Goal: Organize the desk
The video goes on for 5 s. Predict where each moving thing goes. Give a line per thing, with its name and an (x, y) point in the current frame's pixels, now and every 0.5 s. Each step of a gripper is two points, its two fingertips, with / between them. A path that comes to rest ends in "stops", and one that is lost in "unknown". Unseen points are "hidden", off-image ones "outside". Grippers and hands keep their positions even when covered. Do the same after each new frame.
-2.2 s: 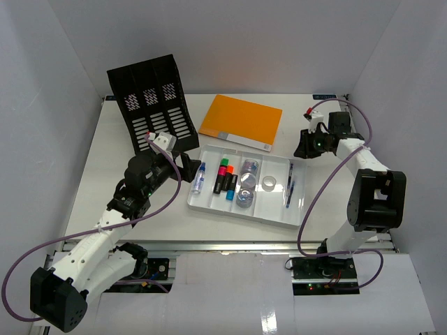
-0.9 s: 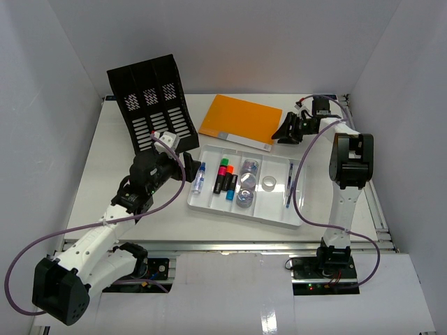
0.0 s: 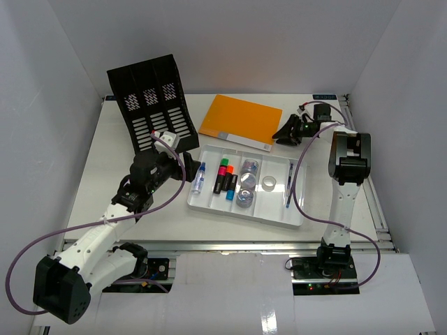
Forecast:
orange folder: (242, 122) (242, 122) (240, 121) (239, 121) (237, 120) (235, 119) (233, 117) (233, 114) (237, 111) (244, 106) (248, 105)
robot's left gripper: (180, 154)/(200, 162) (180, 154)/(200, 162) (180, 155)/(200, 163) (180, 155)/(200, 163) (180, 155)/(200, 163) (180, 156)/(200, 164) (180, 156)/(200, 164) (190, 152)/(208, 157) (207, 139)/(221, 136) (217, 135)/(227, 126) (230, 135)/(236, 121)
robot's right gripper: (273, 137)/(276, 141) (271, 136)/(274, 140) (269, 135)/(272, 139) (269, 131)/(270, 135) (267, 133)/(268, 137) (264, 129)/(266, 132) (260, 131)/(261, 133) (261, 125)/(261, 125) (265, 117)/(265, 117) (270, 108)/(270, 108) (272, 109)/(272, 109)

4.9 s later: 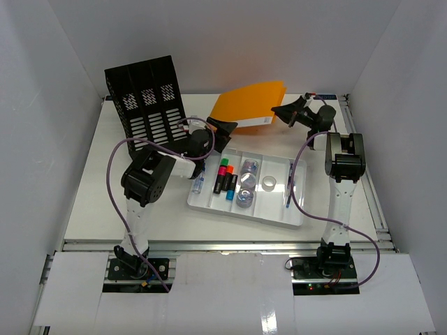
orange folder: (248, 105) (250, 105) (252, 105) (249, 98) (228, 76) (179, 68) (156, 79) (164, 84) (161, 76) (154, 76) (157, 73)
robot's left gripper: (229, 136)/(236, 123) (235, 129)/(238, 115) (239, 114)/(239, 112) (243, 108)/(244, 107) (223, 74)/(225, 74) (164, 88)/(168, 88) (152, 97)/(156, 97) (161, 95)/(165, 95) (160, 89)/(163, 88) (153, 95)/(156, 94) (156, 88)/(159, 87)
robot's right gripper: (272, 108)/(272, 108) (272, 111)/(272, 111) (276, 117)/(276, 117) (282, 121)/(279, 132) (285, 132)/(282, 144) (283, 139)/(282, 142) (282, 141)/(282, 143) stops

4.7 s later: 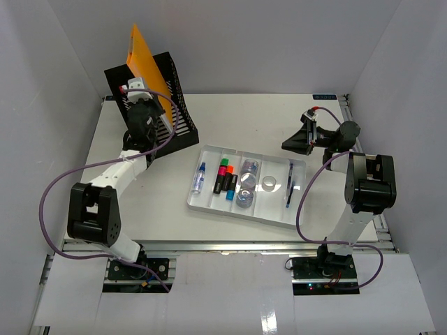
orange folder: (151, 77) (161, 71) (166, 75) (165, 73) (164, 70) (170, 80) stops
robot's left gripper: (150, 93)/(153, 92) (164, 85)/(167, 84) (167, 88)/(170, 88) (163, 87)/(167, 86) (165, 85)/(168, 84) (172, 96)/(175, 95) (168, 114)/(185, 113) (161, 100)/(184, 100) (142, 123)/(167, 130) (154, 145)/(176, 148) (153, 141)/(176, 146)
robot's right gripper: (282, 143)/(281, 145) (282, 143)/(281, 145) (282, 144)/(281, 145) (282, 144)/(281, 145) (282, 144)/(281, 145) (282, 145)/(281, 146) (282, 145)/(281, 147) (282, 144)/(281, 147) (270, 106)/(269, 107) (256, 95)/(255, 96) (258, 69)/(262, 48)

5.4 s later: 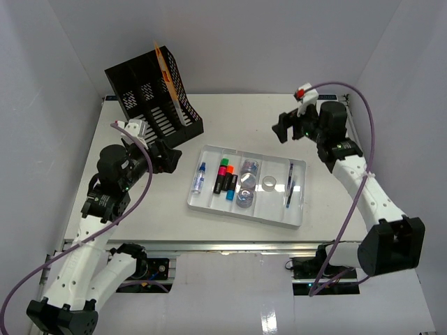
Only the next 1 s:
robot's left gripper: (159, 148)/(181, 151) (157, 164)/(179, 170) (158, 167)/(179, 173)
robot's right gripper: (273, 126)/(292, 116) (304, 155)/(327, 151) (317, 160)/(341, 161)

